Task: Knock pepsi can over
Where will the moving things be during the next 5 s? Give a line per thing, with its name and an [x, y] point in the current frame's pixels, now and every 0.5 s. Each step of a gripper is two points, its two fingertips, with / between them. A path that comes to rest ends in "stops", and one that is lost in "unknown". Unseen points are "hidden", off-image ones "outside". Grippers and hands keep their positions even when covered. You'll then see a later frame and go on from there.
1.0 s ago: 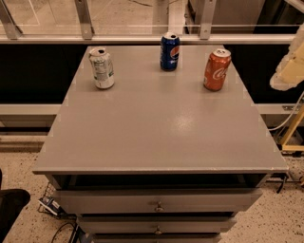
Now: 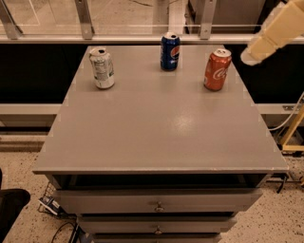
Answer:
robot gripper: [245, 60]/[246, 55] [227, 53]/[229, 48] [209, 45]/[212, 41] [193, 41]/[197, 37] [180, 44]/[185, 39] [170, 47]/[176, 41] [165, 50]/[170, 44] [160, 52]/[166, 45] [156, 54]/[162, 46] [158, 54]/[162, 47] [159, 54]/[163, 47]

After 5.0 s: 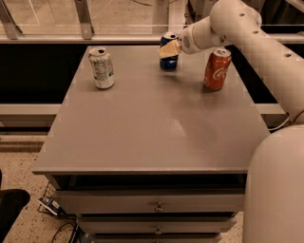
blue Pepsi can: [169, 52] [168, 51] [166, 51] [164, 51] [163, 51] [161, 52] [162, 60] [161, 70] [158, 76] [157, 77] [155, 79]
robot gripper: [159, 54]/[163, 47] [159, 54]/[163, 47] [160, 54]/[162, 48] [158, 54]/[161, 48] [156, 55]/[160, 49] [155, 57]/[159, 51] [155, 65]/[160, 58] [154, 74]/[160, 67] [152, 81]/[156, 73] [150, 83]/[155, 74] [148, 85]/[153, 76]

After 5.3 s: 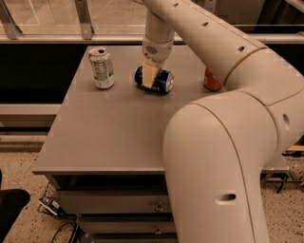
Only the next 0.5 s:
robot gripper: [147, 87]/[152, 77] [142, 92]/[152, 74]

